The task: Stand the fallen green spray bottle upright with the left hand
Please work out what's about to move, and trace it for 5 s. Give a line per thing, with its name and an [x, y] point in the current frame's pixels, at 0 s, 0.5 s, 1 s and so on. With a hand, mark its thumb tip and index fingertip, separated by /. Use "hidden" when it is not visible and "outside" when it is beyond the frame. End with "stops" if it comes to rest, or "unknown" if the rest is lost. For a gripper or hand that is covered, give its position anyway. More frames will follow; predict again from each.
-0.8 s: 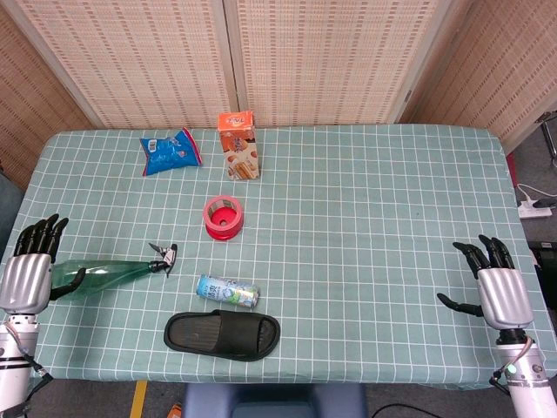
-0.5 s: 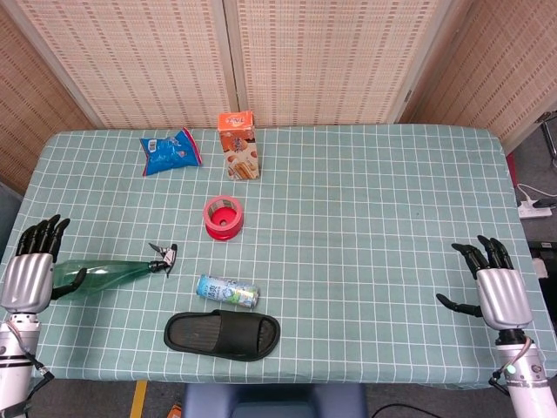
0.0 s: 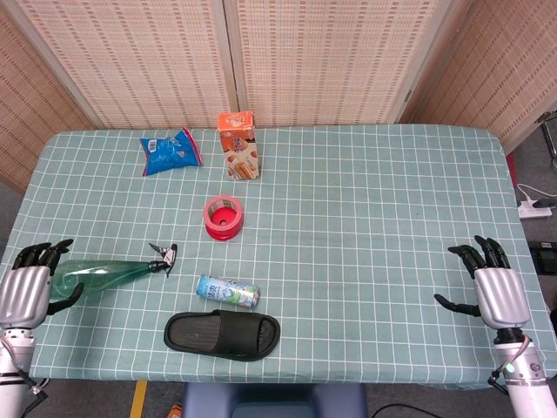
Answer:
left robot hand: [82, 284]/[72, 241] [92, 290]/[90, 250] [111, 282]/[105, 241] [122, 276]/[115, 234] [132, 269]/[126, 229] [132, 278]/[128, 236] [135, 280]/[131, 236] [122, 284]/[116, 243] [113, 287]/[106, 248] [120, 284]/[114, 250] [125, 283]/[119, 254]
right robot hand: [435, 296]/[448, 249] [428, 300]/[438, 253] [429, 301]/[438, 254] [429, 301]/[438, 255] [429, 300]/[439, 255] [431, 299]/[441, 255] [433, 299]/[445, 256] [433, 299]/[444, 257] [433, 299]/[444, 259] [435, 298]/[446, 259] [437, 298]/[449, 259]

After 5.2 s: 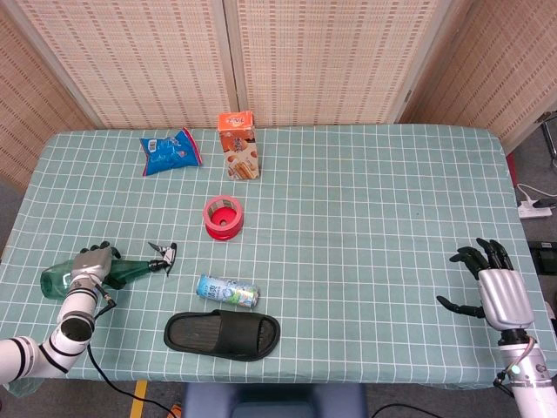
green spray bottle: [99, 273] [98, 267] [106, 220] [121, 195] [133, 187] [135, 183] [136, 186] [131, 190] stops
left robot hand: [125, 282]/[119, 256] [124, 276]/[117, 252] [124, 228]/[114, 204] [132, 200]/[119, 179] [138, 187]/[124, 171] [137, 183]/[122, 168] [139, 187]/[124, 171] [136, 193]/[111, 176] [126, 200]/[95, 170] [99, 217]/[73, 187] [79, 263]/[78, 240]
right robot hand: [438, 298]/[450, 259] [437, 298]/[449, 259] [437, 297]/[449, 259] [437, 296]/[449, 258] [437, 295]/[450, 258] [438, 294]/[452, 257] [438, 293]/[453, 257] [437, 293]/[451, 257] [434, 294]/[448, 257] [430, 295]/[444, 259] [425, 297]/[436, 265]

